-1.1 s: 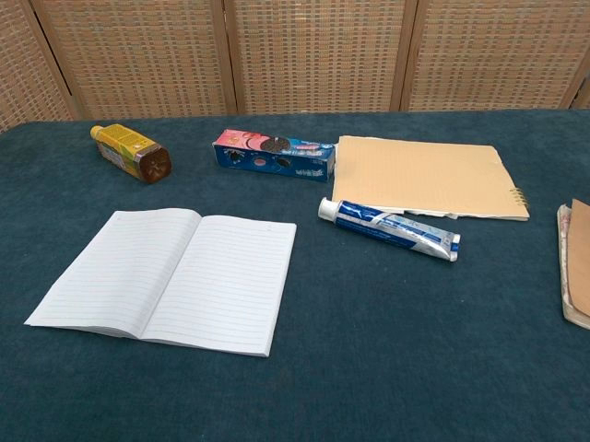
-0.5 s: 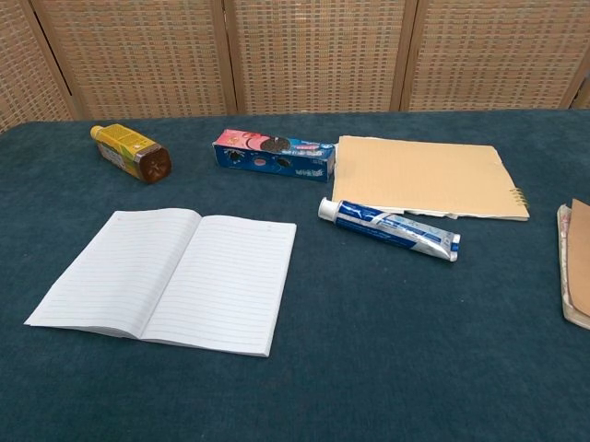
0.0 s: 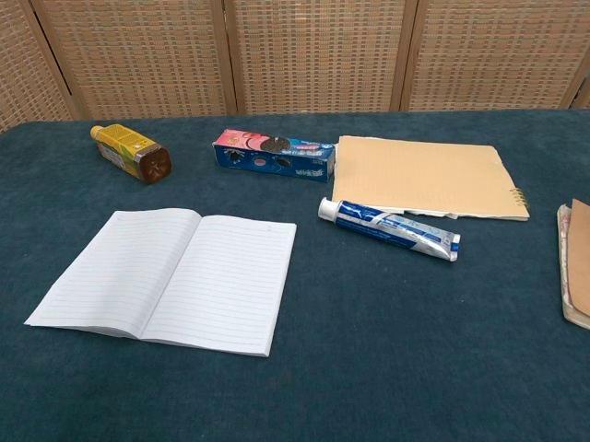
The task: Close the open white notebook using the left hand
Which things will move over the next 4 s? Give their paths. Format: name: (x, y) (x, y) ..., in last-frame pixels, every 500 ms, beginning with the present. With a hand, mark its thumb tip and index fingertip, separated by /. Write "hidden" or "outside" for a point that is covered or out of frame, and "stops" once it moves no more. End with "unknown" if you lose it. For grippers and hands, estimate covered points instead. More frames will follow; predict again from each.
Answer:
white lined notebook: (171, 276) (171, 276) (171, 276) (171, 276) (172, 276) (176, 272) (189, 261) (206, 248) (238, 274)
left robot hand: outside (18, 316)/(57, 201) (42, 333)/(101, 223) (59, 337)/(115, 232) (67, 335)/(122, 233) (74, 322)/(133, 229) (88, 286)/(148, 221) (122, 248)/(195, 174) (168, 247)/(235, 158)

